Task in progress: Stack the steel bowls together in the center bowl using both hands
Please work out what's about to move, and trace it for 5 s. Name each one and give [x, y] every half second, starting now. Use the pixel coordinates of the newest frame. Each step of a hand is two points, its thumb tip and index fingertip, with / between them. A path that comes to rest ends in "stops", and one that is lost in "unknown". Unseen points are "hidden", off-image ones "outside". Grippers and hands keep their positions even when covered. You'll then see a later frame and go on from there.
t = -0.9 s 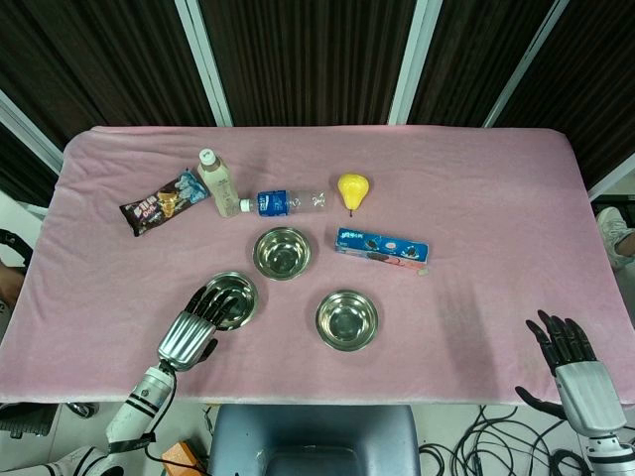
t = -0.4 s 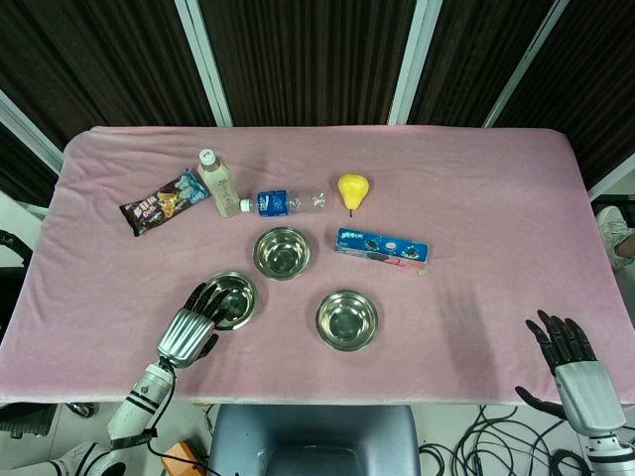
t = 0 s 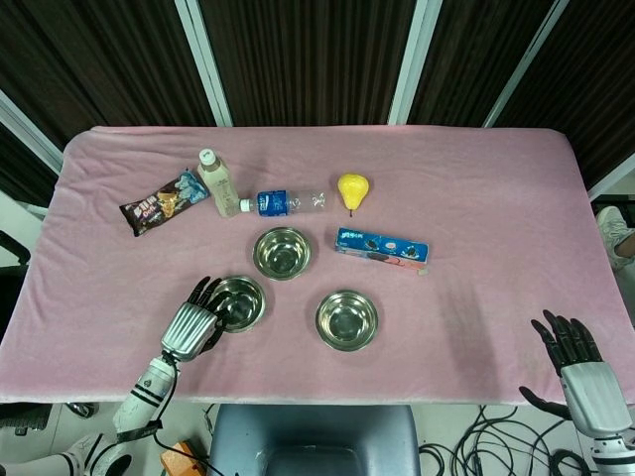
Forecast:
steel bowl: [237, 303] [232, 276] [266, 252] [280, 249] [283, 253] stops
steel bowl: [346, 320] [346, 320] [346, 320] [346, 320] [346, 320] [346, 320] [350, 316] [363, 291] [322, 246] [288, 247] [283, 251]
left robot hand: [224, 320]/[226, 296] [220, 291]/[218, 268] [257, 267]/[255, 244] [262, 276]/[268, 242] [206, 306]/[215, 261] [124, 334]/[122, 286] [111, 342]/[106, 294] [107, 342]/[100, 294] [95, 343]/[85, 294] [87, 346]/[75, 298] [84, 349]/[71, 301]
right robot hand: [521, 388]/[532, 320] [527, 387]/[543, 319] [548, 387]/[574, 319] [549, 387]/[573, 318] [502, 379]/[506, 316] [409, 361]/[386, 306] [357, 342]/[335, 287] [344, 311]/[326, 262] [292, 266]/[277, 221] [265, 263]/[255, 225] [297, 293]/[272, 244]

